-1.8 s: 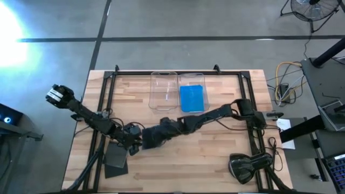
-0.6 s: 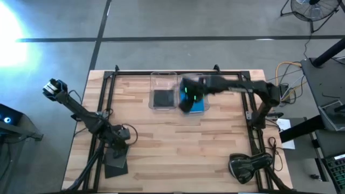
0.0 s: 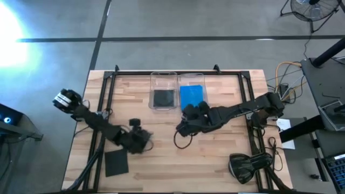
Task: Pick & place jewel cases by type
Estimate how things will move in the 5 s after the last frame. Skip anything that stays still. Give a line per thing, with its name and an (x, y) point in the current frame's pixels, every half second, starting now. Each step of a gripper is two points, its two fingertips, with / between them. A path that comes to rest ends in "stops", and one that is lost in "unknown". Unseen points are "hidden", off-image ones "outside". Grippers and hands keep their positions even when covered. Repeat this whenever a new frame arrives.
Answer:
black jewel case: (138, 141) (144, 140) (149, 138) (148, 130) (147, 127) (147, 126) (148, 127) (152, 133) stops
robot's left gripper: (147, 131)/(148, 136) (135, 127)/(137, 131) (142, 136)/(144, 140) (139, 141)/(140, 145) (137, 135)/(139, 139) (132, 115)/(136, 117) (138, 120)/(141, 122) (138, 133)/(141, 136) (137, 137)/(139, 140) stops
robot's right gripper: (183, 119)/(187, 114) (167, 140)/(171, 139) (158, 142)/(163, 141) (151, 133)/(156, 132) (154, 137)/(159, 135) (158, 143)/(163, 141) (159, 137)/(164, 136) (158, 135)/(163, 134) (148, 133)/(152, 131) (171, 133)/(175, 129) (161, 132)/(165, 129)

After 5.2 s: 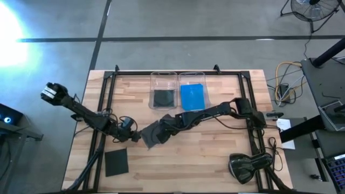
black jewel case: (153, 134) (153, 134) (153, 134) (153, 134) (153, 135) (154, 136) (154, 137) (159, 138) (164, 137) (174, 139) (177, 142)
robot's left gripper: (138, 136)/(141, 137) (135, 128)/(138, 128) (137, 132)/(140, 133) (137, 126)/(140, 126) (144, 125)/(147, 126) (150, 133)/(152, 135) (154, 137)/(155, 138) (160, 134)/(161, 135) (170, 134)/(172, 136) (163, 135)/(165, 137) (164, 132)/(166, 133)
robot's right gripper: (162, 135)/(167, 132) (167, 145)/(171, 141) (165, 137)/(169, 133) (166, 145)/(170, 141) (160, 150)/(165, 147) (160, 147)/(165, 144) (164, 151)/(168, 148) (171, 151)/(175, 146) (171, 160)/(173, 155) (176, 157)/(178, 152) (187, 159)/(192, 154)

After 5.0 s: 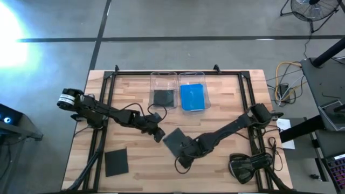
black jewel case: (177, 142) (177, 142) (177, 142) (171, 136) (169, 136) (167, 120) (165, 104) (164, 94) stops
black jewel case: (116, 163) (116, 163) (116, 163) (116, 163) (116, 163) (116, 163) (116, 163) (116, 163) (116, 163) (124, 159) (134, 153)
robot's left gripper: (164, 132)/(166, 133) (165, 132)/(165, 134) (167, 139)/(167, 141) (158, 141)/(159, 144) (157, 140)/(157, 142) (143, 133)/(144, 135) (143, 128)/(145, 129) (139, 134)/(140, 135) (125, 149)/(125, 151) (127, 149)/(127, 151) (146, 139)/(146, 142)
robot's right gripper: (187, 159)/(192, 154) (181, 155)/(187, 156) (180, 145)/(186, 146) (173, 137)/(178, 137) (170, 141)/(173, 141) (168, 116)/(168, 116) (173, 97)/(173, 97) (173, 88)/(174, 84) (163, 99)/(163, 93) (168, 127)/(170, 121) (162, 144)/(165, 139)

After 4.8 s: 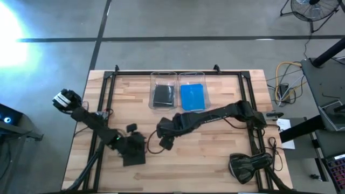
black jewel case: (134, 153) (134, 153) (134, 153) (147, 152) (145, 153) (154, 153) (156, 154) (156, 154) (159, 149) (162, 144) (166, 138)
robot's left gripper: (146, 139)/(147, 142) (129, 144)/(129, 147) (122, 153)/(123, 155) (135, 151)/(136, 153) (138, 150)/(138, 152) (144, 146)/(144, 148) (143, 148)/(144, 150) (146, 150)/(146, 153) (145, 151)/(146, 154) (147, 148)/(148, 151) (153, 142)/(154, 144)
robot's right gripper: (167, 136)/(170, 130) (162, 147)/(165, 143) (152, 147)/(155, 145) (155, 148)/(159, 146) (154, 150)/(157, 147) (152, 147)/(155, 143) (168, 153)/(172, 150) (165, 158)/(170, 156) (149, 142)/(153, 139) (154, 144)/(157, 141) (176, 137)/(181, 133)

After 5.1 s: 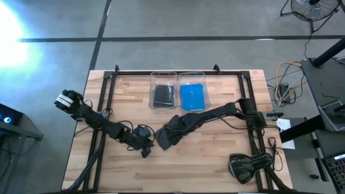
black jewel case: (167, 137) (167, 136) (166, 136) (165, 138) (160, 121) (163, 101) (165, 95) stops
robot's left gripper: (154, 142)/(155, 145) (157, 143)/(158, 146) (153, 144)/(154, 147) (152, 145)/(153, 147) (136, 141)/(137, 143) (138, 140)/(140, 141) (139, 139)/(140, 140) (139, 139)/(141, 140) (154, 126)/(154, 128) (146, 103)/(146, 105) (137, 108)/(137, 110)
robot's right gripper: (178, 135)/(182, 131) (176, 137)/(180, 135) (170, 137)/(174, 134) (164, 146)/(167, 144) (167, 134)/(167, 134) (174, 88)/(174, 88) (175, 97)/(175, 96) (170, 70)/(172, 65) (174, 79)/(175, 76) (198, 91)/(199, 90) (216, 98)/(217, 97)

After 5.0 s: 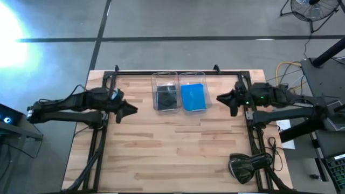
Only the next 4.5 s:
robot's left gripper: (137, 108)/(137, 110) (133, 111)/(132, 113) (135, 115)/(135, 117) stops
robot's right gripper: (216, 98)/(217, 97) (221, 104)/(220, 103) (224, 106)/(223, 104) (220, 106)/(220, 104) (218, 110)/(218, 108) (218, 111)/(218, 109) (218, 111)/(218, 109) (219, 116)/(218, 113) (218, 119)/(218, 117) (218, 119)/(218, 117)

